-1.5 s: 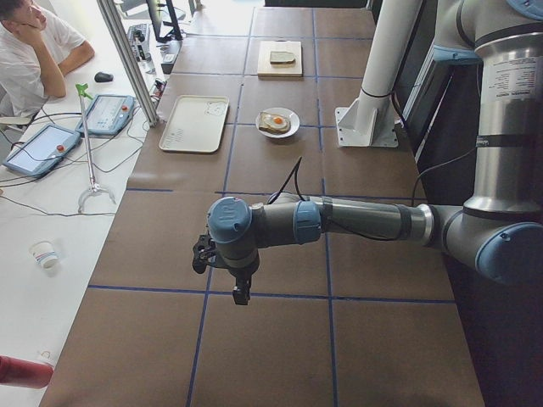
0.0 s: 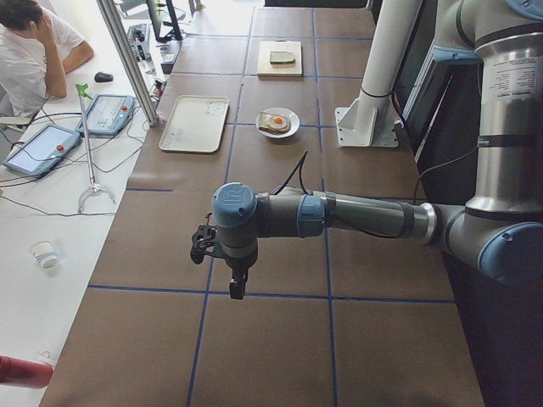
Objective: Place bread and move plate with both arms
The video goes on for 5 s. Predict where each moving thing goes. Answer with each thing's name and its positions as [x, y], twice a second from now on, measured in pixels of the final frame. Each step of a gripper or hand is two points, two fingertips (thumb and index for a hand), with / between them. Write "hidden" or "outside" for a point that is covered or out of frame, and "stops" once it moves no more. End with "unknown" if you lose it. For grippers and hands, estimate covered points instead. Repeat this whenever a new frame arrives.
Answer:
human hand on the left: [32, 27]/[33, 20] [32, 27]/[31, 21] [32, 28]/[29, 22] [28, 28]/[24, 22] [20, 28]/[14, 22] [13, 28]/[5, 21] [8, 33]/[1, 26] [4, 40]/[0, 33] [7, 38]/[2, 31] [10, 35]/[4, 30] [14, 33]/[8, 27]
robot's right gripper: [282, 3]/outside [282, 3]/outside [282, 6]/[281, 1] [280, 16]/[279, 10] [279, 33]/[278, 27] [282, 49]/[281, 43] [283, 53]/[282, 47] [282, 54]/[282, 52] [282, 53]/[282, 52] stops

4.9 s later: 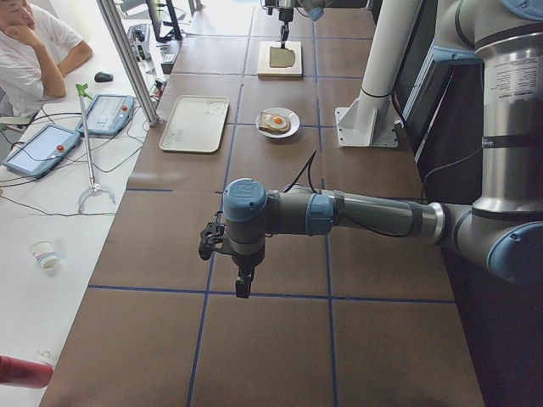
bread slice: [282, 57] [281, 71] [280, 85] [276, 103] [275, 110] [276, 113] [277, 117] stops
human hand on the left: [13, 33]/[6, 28] [21, 31]/[19, 24] [30, 28]/[31, 20] [35, 25]/[38, 15] [30, 26]/[33, 16] [27, 29]/[30, 18] [24, 31]/[25, 20] [16, 32]/[13, 24] [11, 33]/[5, 26] stops
robot's left gripper: [247, 294]/[254, 263] [247, 293]/[254, 263] [246, 291]/[253, 260] [246, 291]/[253, 260] [246, 290]/[253, 259] [246, 287]/[253, 257] [246, 287]/[253, 256] [245, 284]/[253, 253] [245, 283]/[253, 253] [245, 283]/[253, 252] [249, 240]/[252, 212]
robot's right gripper: [283, 48]/[283, 48] [280, 58]/[280, 58] [281, 83]/[281, 83] [275, 96]/[275, 96] [274, 105]/[274, 105] [276, 107]/[276, 107] [279, 107]/[279, 107] [276, 108]/[276, 108] [277, 110]/[277, 110] [278, 108]/[277, 108] [273, 88]/[273, 88]

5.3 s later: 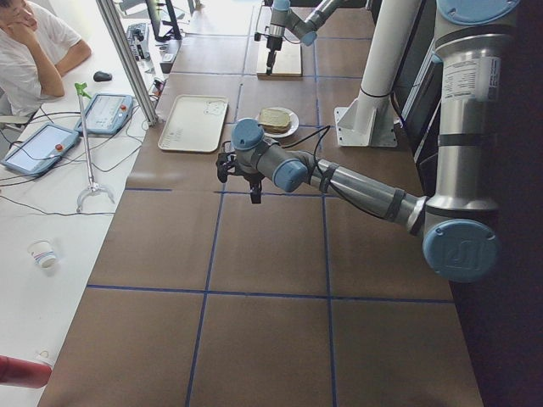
human hand on the left: [9, 31]/[2, 24] [10, 31]/[2, 24] [10, 32]/[2, 25] [15, 30]/[11, 23] [23, 28]/[21, 19] [30, 25]/[32, 15] stops
robot's left gripper: [260, 198]/[260, 174] [263, 155]/[260, 133] [266, 139]/[262, 118] [271, 141]/[269, 120] [280, 139]/[279, 119] [280, 139]/[279, 121] [279, 140]/[278, 125] [278, 140]/[277, 126] [277, 138]/[276, 128] stops
robot's right gripper: [268, 75]/[270, 73] [268, 63]/[269, 57] [272, 51]/[271, 44] stops

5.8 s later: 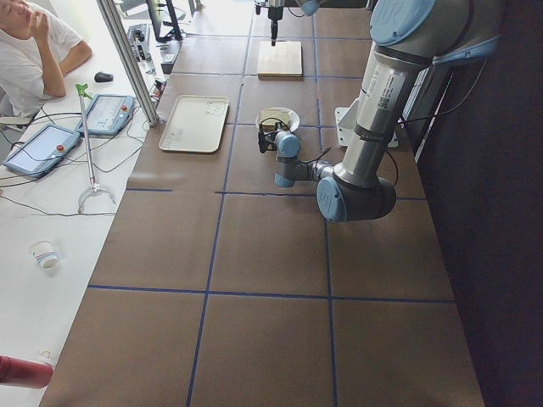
bread slice: [274, 117] [265, 112] [251, 107] [238, 102] [221, 106] [204, 111] [192, 115] stops
white plate: [277, 121] [268, 116] [256, 111] [243, 106] [226, 110] [208, 115] [197, 118] stops
toast with fried egg: [274, 121] [265, 117] [252, 112] [239, 106] [222, 111] [204, 116] [193, 119] stops
human hand on the left: [29, 24]/[32, 14] [25, 26]/[26, 16] [18, 29]/[14, 20] [11, 31]/[3, 24] stops
robot's left gripper: [277, 135]/[277, 134] [278, 131]/[278, 130] [274, 127]/[274, 126] [250, 119]/[250, 118] [218, 117]/[218, 116] [205, 124]/[205, 124] [203, 129]/[203, 128] [204, 129]/[203, 128] [206, 132]/[203, 126] [208, 135]/[204, 125] [214, 139]/[208, 120]

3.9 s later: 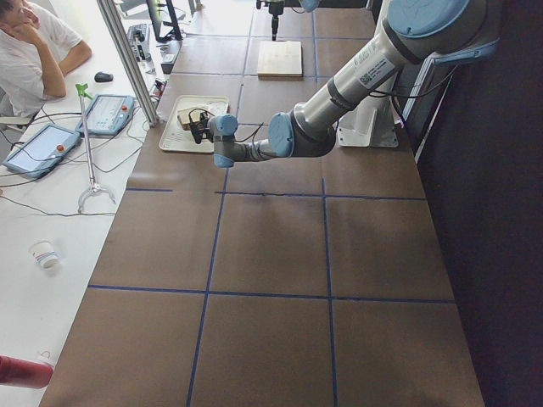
human hand on the left: [10, 32]/[2, 25] [10, 32]/[2, 25] [10, 32]/[2, 25] [14, 34]/[9, 27] [18, 37]/[19, 29] [23, 39]/[28, 31] [28, 41]/[38, 33] stops
human hand on the right: outside outside outside outside outside [49, 56]/[52, 64] [39, 40]/[35, 45] [39, 36]/[35, 43] [41, 36]/[40, 44] stops
robot's left gripper: [206, 132]/[203, 126] [207, 134]/[204, 125] [214, 139]/[208, 121] [209, 147]/[206, 126] [193, 188]/[198, 166] [186, 242]/[197, 219] [223, 277]/[237, 250] [243, 298]/[253, 267] [241, 304]/[249, 272] [238, 306]/[247, 275] [244, 304]/[252, 272]
robot's right gripper: [274, 41]/[274, 35] [273, 41]/[273, 35] [272, 40]/[272, 34] [270, 33]/[269, 27] [269, 24]/[267, 17] [273, 14]/[270, 7] [279, 7]/[276, 0] [280, 5]/outside stops

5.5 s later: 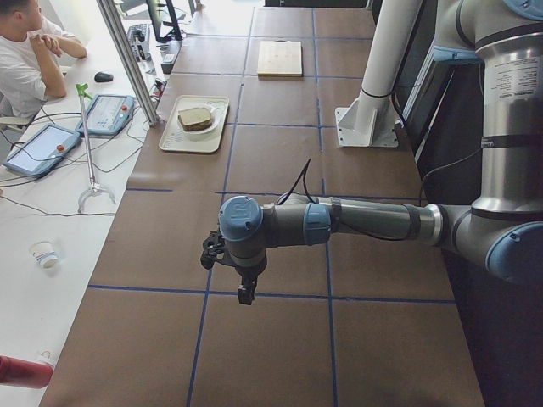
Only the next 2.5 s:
robot's left gripper: [251, 298]/[259, 266] [254, 299]/[262, 268] [260, 304]/[267, 272] stops

